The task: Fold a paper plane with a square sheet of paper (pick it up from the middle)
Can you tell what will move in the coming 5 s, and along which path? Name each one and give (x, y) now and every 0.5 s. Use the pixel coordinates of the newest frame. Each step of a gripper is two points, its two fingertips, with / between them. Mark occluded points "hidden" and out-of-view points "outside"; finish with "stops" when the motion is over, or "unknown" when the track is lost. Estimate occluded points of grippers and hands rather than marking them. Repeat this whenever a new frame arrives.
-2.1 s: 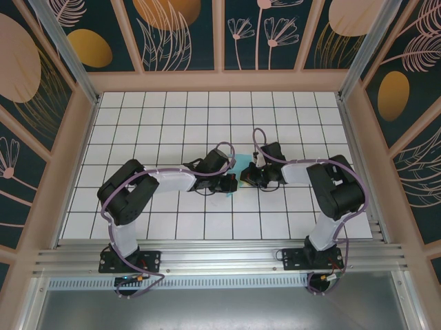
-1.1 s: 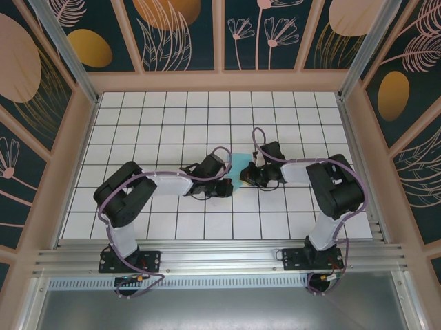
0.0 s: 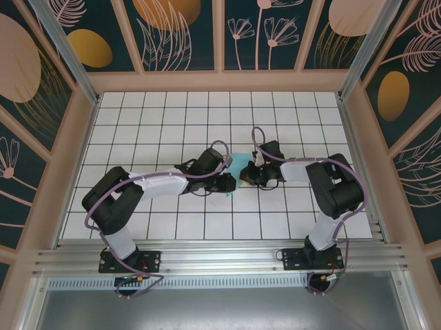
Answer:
robot's right gripper: (240, 179)/(241, 179) (240, 179)/(241, 179) (240, 179)/(240, 179) (240, 178)/(240, 179) (240, 178)/(240, 179) (238, 172)/(239, 172) (234, 184)/(234, 184) (240, 177)/(241, 177) (249, 169)/(250, 170) (236, 170)/(237, 170) (236, 177)/(237, 177)

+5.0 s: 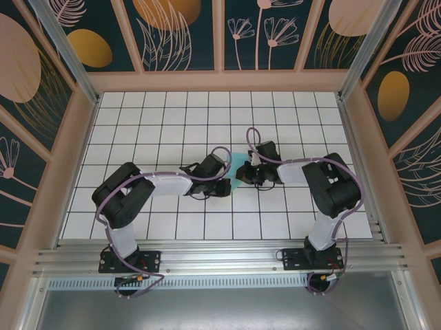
robot's left gripper: (228, 191)/(229, 191) (220, 193)/(221, 193) (237, 185)/(239, 185) (233, 192)/(234, 191) (231, 193)/(232, 193) (221, 197)/(223, 197) (231, 173)/(233, 173) (230, 178)/(230, 178) (229, 178)/(231, 177) (229, 174)/(231, 174) (227, 174)/(229, 174)
robot's right gripper: (236, 177)/(237, 177) (236, 177)/(237, 177) (236, 177)/(237, 177) (236, 177)/(237, 177) (237, 177)/(237, 177) (237, 177)/(237, 177) (236, 176)/(237, 177) (237, 176)/(238, 176) (249, 170)/(254, 173) (246, 171)/(251, 175) (241, 169)/(246, 172)

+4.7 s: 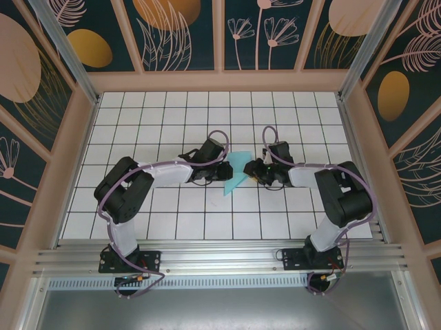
robot's left gripper: (228, 174)/(231, 174) (227, 174)/(229, 174) (226, 177)/(228, 177) (222, 174)/(229, 174) (225, 181)/(233, 184) (222, 183)/(230, 186) (222, 183)/(229, 186) (222, 182)/(227, 184) (224, 183)/(225, 183) (226, 186)/(226, 186) (227, 185)/(228, 185)
robot's right gripper: (244, 171)/(249, 175) (240, 171)/(245, 174) (239, 171)/(241, 173) (240, 173)/(241, 173) (237, 173)/(237, 174) (236, 171)/(237, 172) (236, 170)/(237, 171) (236, 170)/(237, 171) (236, 171)/(239, 173) (247, 161)/(253, 165) (243, 169)/(246, 171)

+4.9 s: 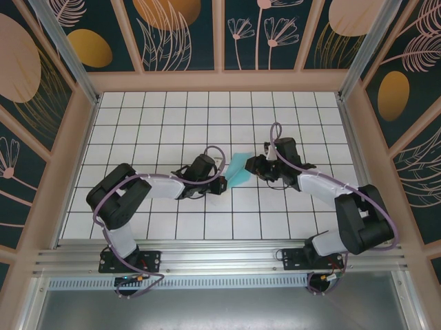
robot's right gripper: (245, 167)/(249, 169) (237, 172)/(240, 173) (233, 170)/(235, 171) (233, 171)/(236, 173) (233, 170)/(235, 171) stops

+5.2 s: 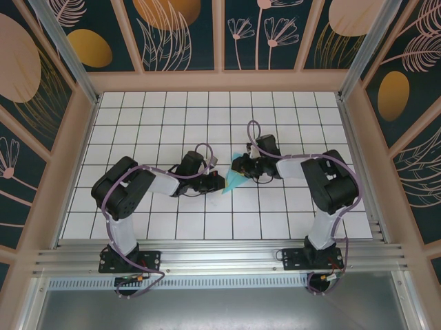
robot's right gripper: (231, 168)/(234, 170) (230, 167)/(234, 169) (229, 165)/(233, 167) (228, 167)/(232, 169) (227, 166)/(231, 169) (223, 164)/(227, 166) stops

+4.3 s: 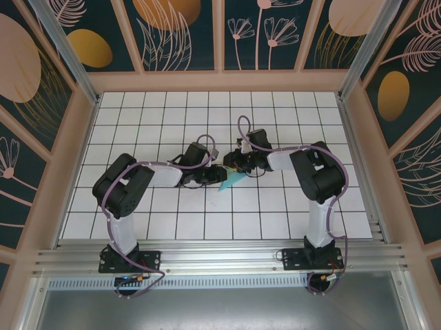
robot's left gripper: (223, 179)/(227, 177) (224, 180)/(228, 179) (226, 180)/(226, 180) (224, 181)/(224, 181) (223, 181)/(224, 181) (220, 180)/(223, 179) (219, 184)/(221, 183) (218, 184)/(219, 184) (216, 178)/(219, 177) (228, 179)/(231, 178) (223, 184)/(226, 184)

